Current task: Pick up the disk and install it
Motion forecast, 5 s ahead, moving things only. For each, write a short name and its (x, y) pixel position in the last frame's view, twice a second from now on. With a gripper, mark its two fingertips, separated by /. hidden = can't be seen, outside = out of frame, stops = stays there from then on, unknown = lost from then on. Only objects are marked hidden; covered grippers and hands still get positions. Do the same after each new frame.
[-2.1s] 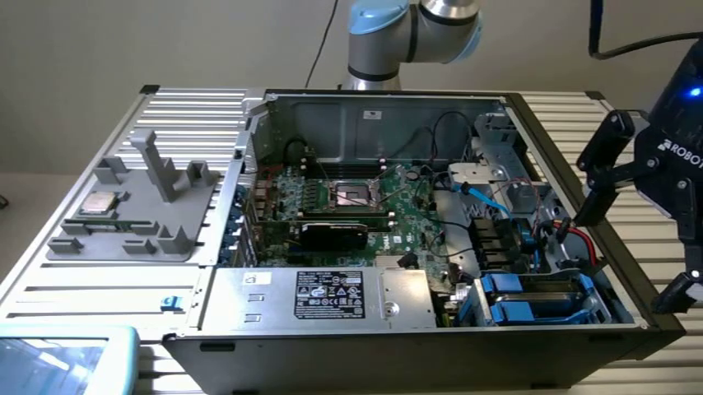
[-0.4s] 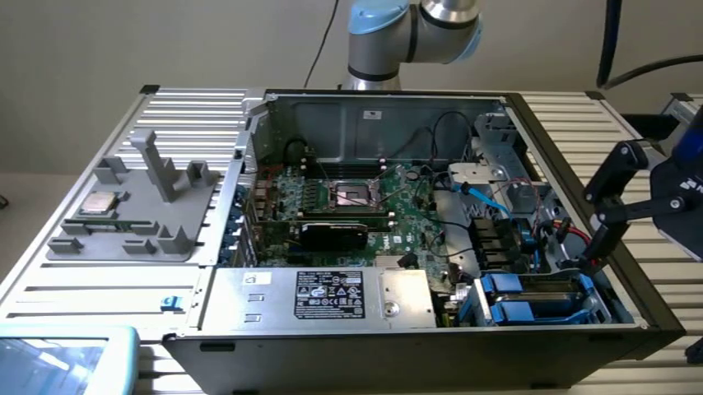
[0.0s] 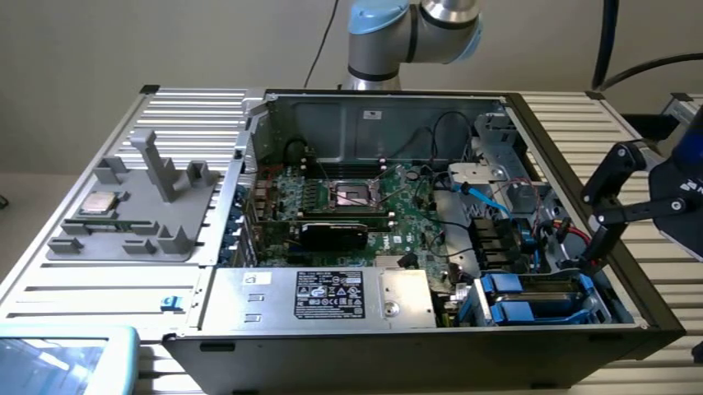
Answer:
gripper: outside/(598, 260) outside/(596, 257) (696, 337)/(593, 251) (677, 320)/(586, 236) (668, 319)/(583, 233) (671, 333)/(585, 243) (657, 321)/(580, 233) (649, 315)/(578, 226) (646, 319)/(578, 227) (650, 332)/(583, 238) (640, 333)/(584, 249)

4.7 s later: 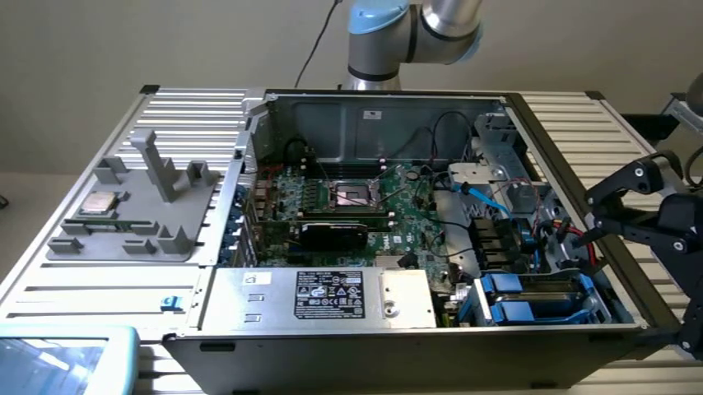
gripper: (645, 332)/(584, 245) (630, 326)/(583, 255) (621, 317)/(582, 254) (615, 311)/(583, 259) (607, 306)/(580, 265) (598, 301)/(579, 271) (595, 302)/(575, 274) (594, 299)/(574, 271) (591, 296)/(571, 269) stops

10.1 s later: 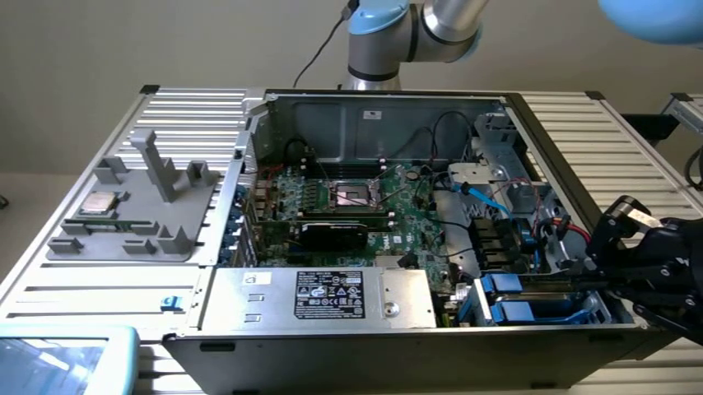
gripper: (584, 277)/(578, 270) (583, 276)/(579, 271) (583, 276)/(579, 271) (583, 277)/(579, 272) (584, 282)/(579, 277) (584, 286)/(579, 281) (583, 286)/(578, 281) (584, 296)/(579, 290) (584, 303)/(579, 297) (588, 304)/(583, 298) (592, 304)/(586, 298)

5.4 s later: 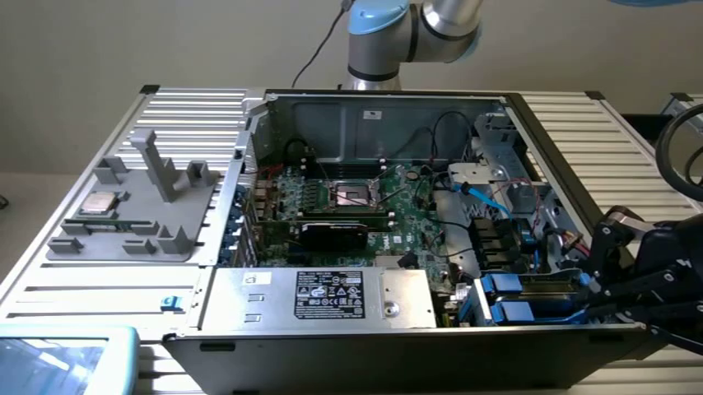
gripper: (591, 304)/(586, 299) (593, 310)/(587, 304) (591, 307)/(585, 301) (586, 298)/(581, 292) (581, 289)/(575, 283) (582, 295)/(576, 290) (583, 298)/(577, 292) (582, 296)/(576, 291) (584, 298)/(578, 292) (581, 298)/(575, 292) (578, 299)/(572, 293)

